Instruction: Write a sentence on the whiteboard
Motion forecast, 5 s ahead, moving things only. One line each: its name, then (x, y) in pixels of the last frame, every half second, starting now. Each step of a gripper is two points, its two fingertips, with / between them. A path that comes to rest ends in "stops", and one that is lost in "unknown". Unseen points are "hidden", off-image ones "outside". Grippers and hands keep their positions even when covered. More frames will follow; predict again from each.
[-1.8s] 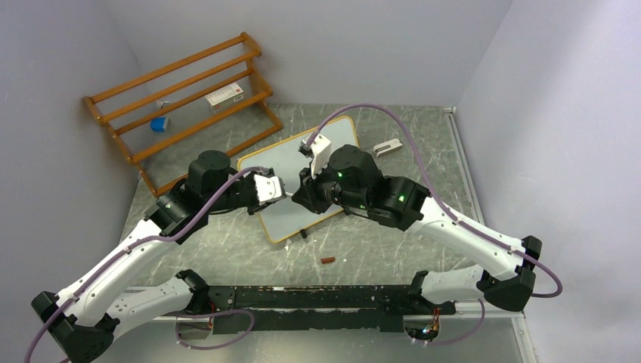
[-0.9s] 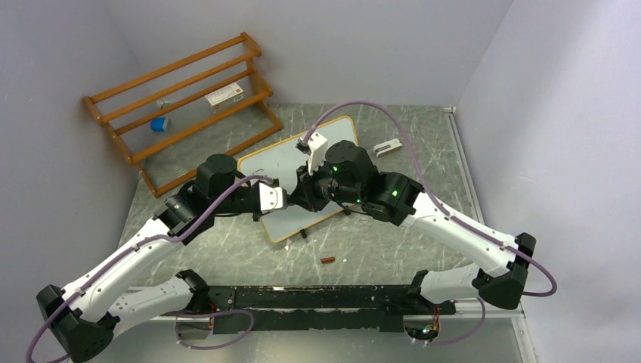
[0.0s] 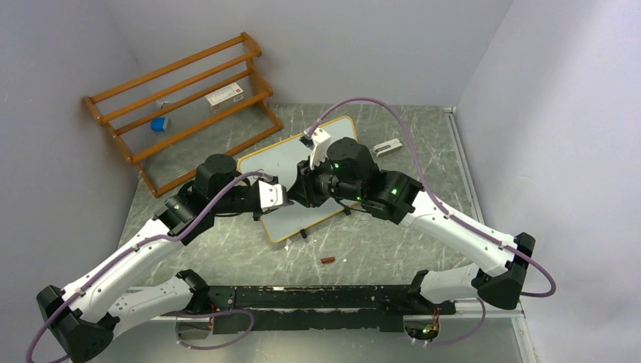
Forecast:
white marker pen: hidden hidden (290, 198) (290, 198) (291, 198) (293, 197) (297, 193) (301, 188) (303, 183) (297, 185) (291, 191)
robot's left gripper: (293, 199)/(294, 200) (293, 199)/(293, 200) (293, 198)/(293, 200) (294, 198)/(294, 200) (295, 201)/(295, 203) (294, 203)/(294, 205) (292, 194)/(293, 205) (257, 152)/(270, 171) (235, 146)/(250, 156) (246, 160)/(251, 164) (252, 165)/(252, 165)
robot's right gripper: (287, 194)/(290, 192) (286, 196)/(290, 193) (289, 199)/(293, 195) (293, 202)/(298, 198) (291, 201)/(296, 197) (291, 202)/(294, 199) (293, 198)/(294, 197) (310, 187)/(311, 186) (306, 184)/(308, 182) (301, 187)/(303, 186) (294, 190)/(295, 188)

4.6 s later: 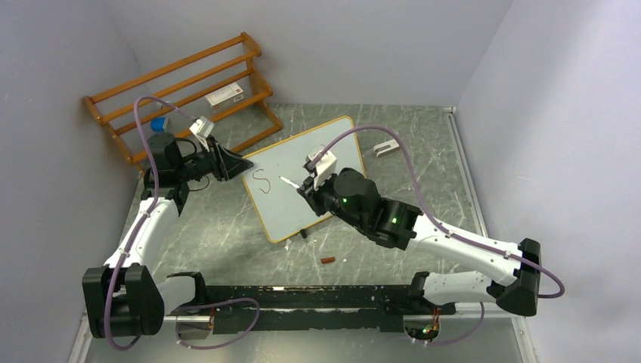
white marker pen: (295, 185) (290, 192) (284, 202) (279, 204) hidden hidden hidden hidden hidden hidden hidden
robot's right gripper: (300, 187)/(301, 186) (292, 193)/(294, 192) (287, 196)/(289, 194) (283, 194)/(285, 192) (280, 194)/(282, 193) (280, 193)/(282, 192) (279, 193)/(280, 192) (279, 194)/(280, 193) (281, 198)/(283, 197) stops

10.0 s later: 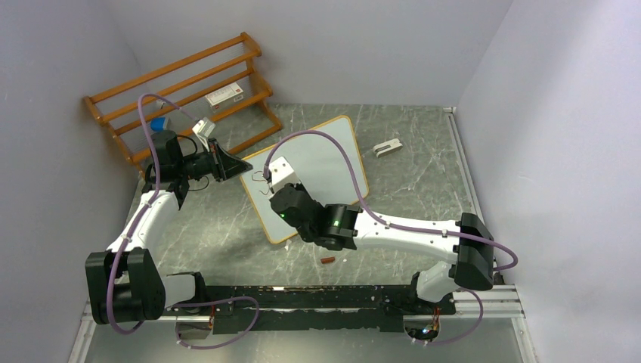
robot's right gripper: (286, 191)/(288, 190) (289, 187)/(291, 186) (292, 189)/(294, 187) (294, 192)/(296, 191) (297, 195)/(298, 194) (301, 186)/(303, 185) stops

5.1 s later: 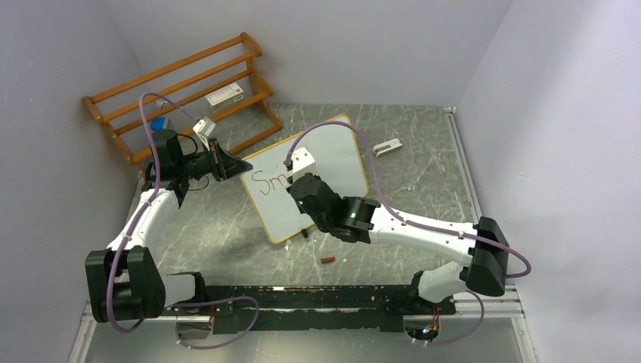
robot's right gripper: (298, 186)/(300, 185) (298, 187)/(300, 186) (301, 191)/(303, 190) (301, 190)/(303, 189) (301, 183)/(303, 182) (298, 174)/(300, 173) (297, 172)/(299, 171) (298, 176)/(300, 175) (300, 180)/(302, 179) (302, 185)/(303, 184) (303, 188)/(304, 187)

